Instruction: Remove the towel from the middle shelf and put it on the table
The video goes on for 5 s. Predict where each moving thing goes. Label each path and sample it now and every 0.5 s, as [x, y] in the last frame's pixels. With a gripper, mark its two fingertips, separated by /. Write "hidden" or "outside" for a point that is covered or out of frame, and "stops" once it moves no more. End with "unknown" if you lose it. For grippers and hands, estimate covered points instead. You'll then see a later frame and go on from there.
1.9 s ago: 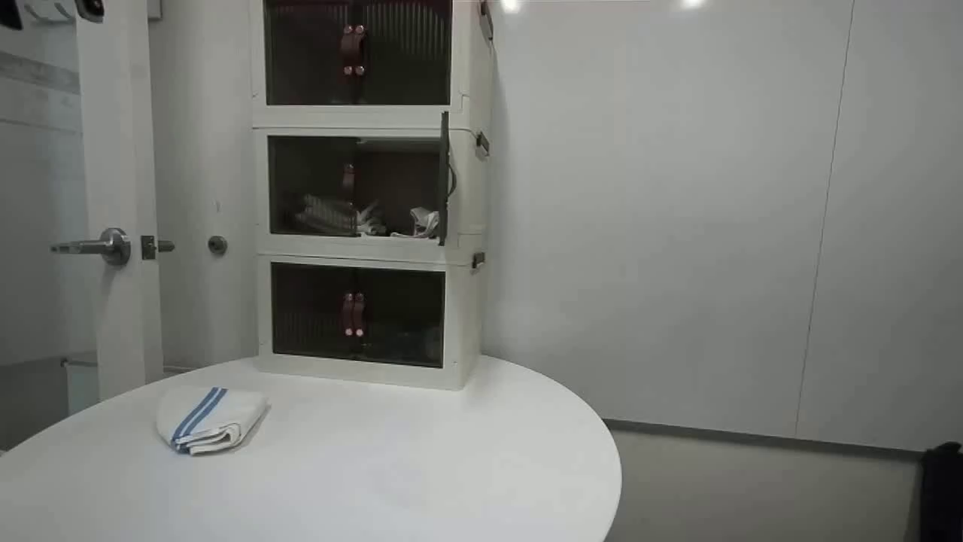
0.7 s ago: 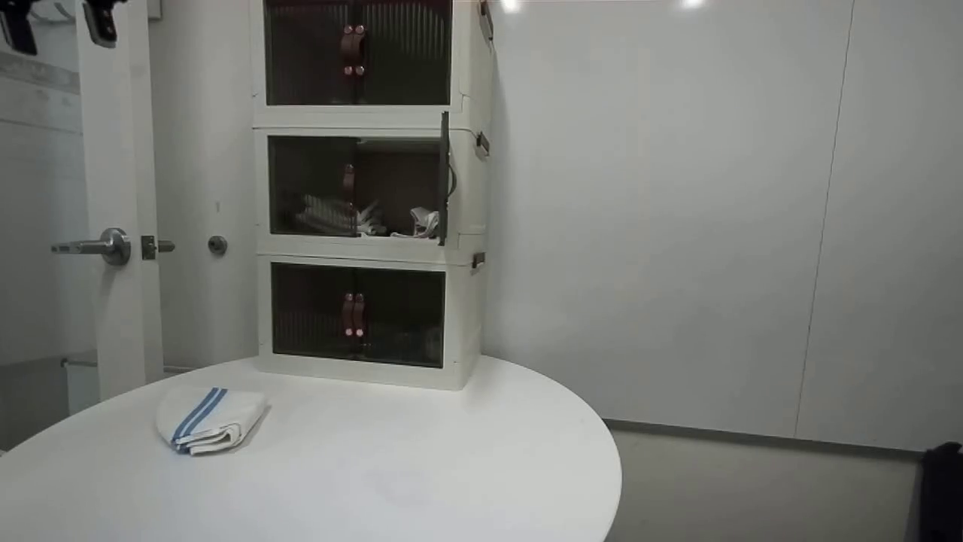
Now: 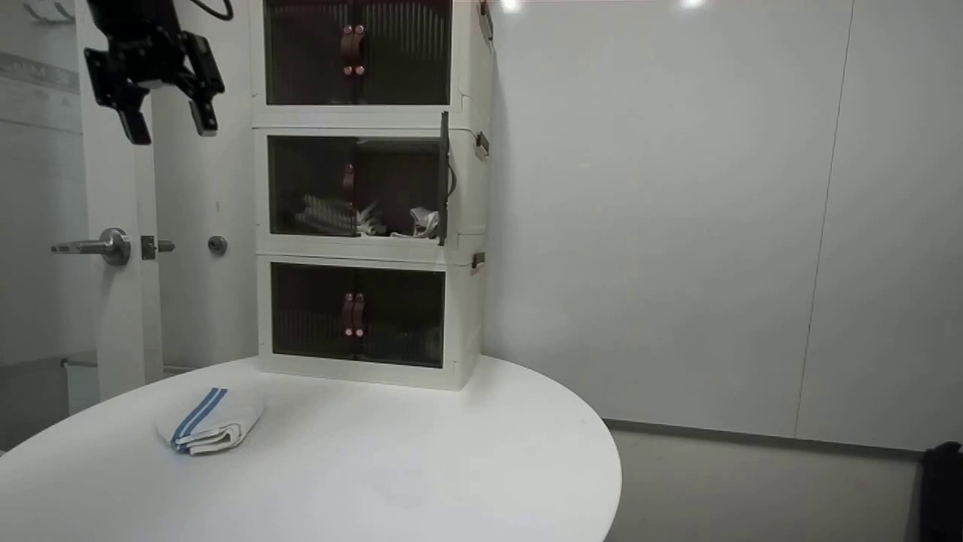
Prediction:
gripper: [209, 137]/[148, 146] [291, 192]/[234, 207] [334, 213]/[283, 231] [363, 211]/[320, 234] [380, 211]/[344, 238] [394, 211]/[362, 237] [408, 200]/[378, 226] [421, 202]/[392, 227] [426, 202]/[398, 226] [427, 206]/[399, 229] [430, 210]/[412, 226]

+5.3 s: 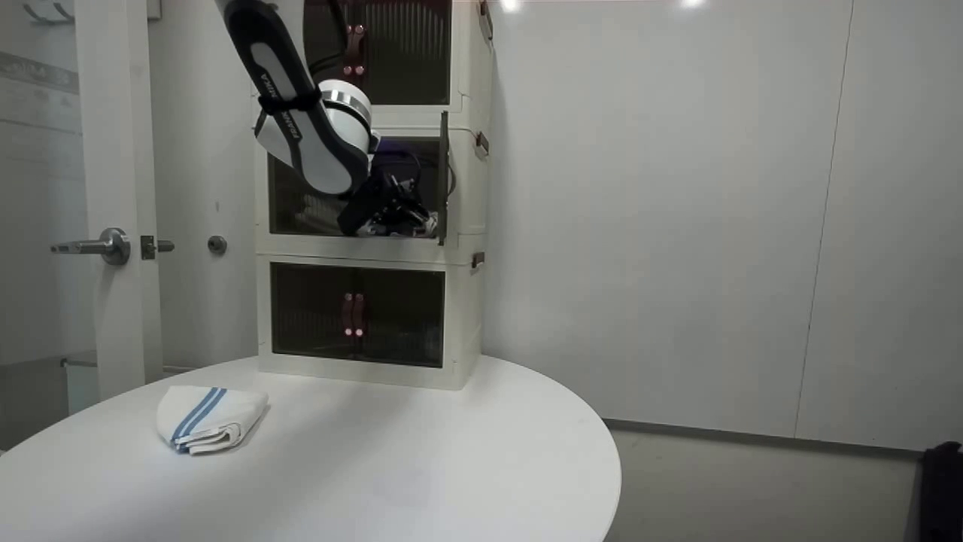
white towel with red stripes: [418, 226] [418, 226] [418, 226] [418, 226] [414, 225] [407, 225] [385, 236] [362, 257] [303, 321] [243, 392] [244, 443]
gripper: [427, 218]/[419, 224] [425, 228]/[416, 234] [431, 223]/[409, 238] [423, 232]/[418, 235] [411, 235]/[409, 236] [402, 224]/[401, 224] [378, 220]/[376, 220] [334, 205]/[332, 206] [281, 163]/[279, 163] [268, 137]/[266, 137] [240, 219]/[232, 219]

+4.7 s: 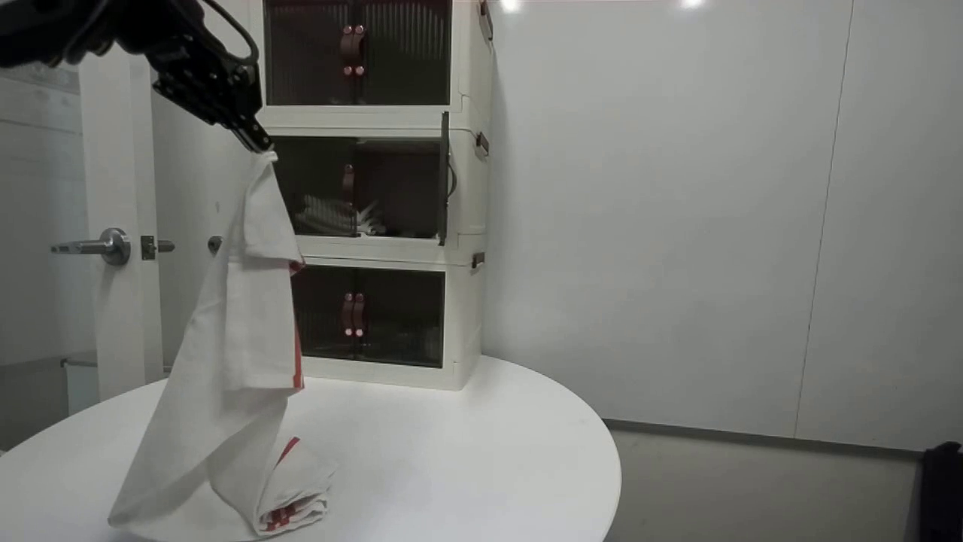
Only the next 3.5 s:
white towel with red stripes: [238, 402] [247, 463] [248, 476] stops
gripper: [262, 153]/[260, 153] [232, 254]/[213, 251] [196, 347]/[147, 327] [71, 494]/[15, 462] [104, 465]/[56, 442] [118, 453]/[70, 431] [118, 453]/[69, 431] unknown

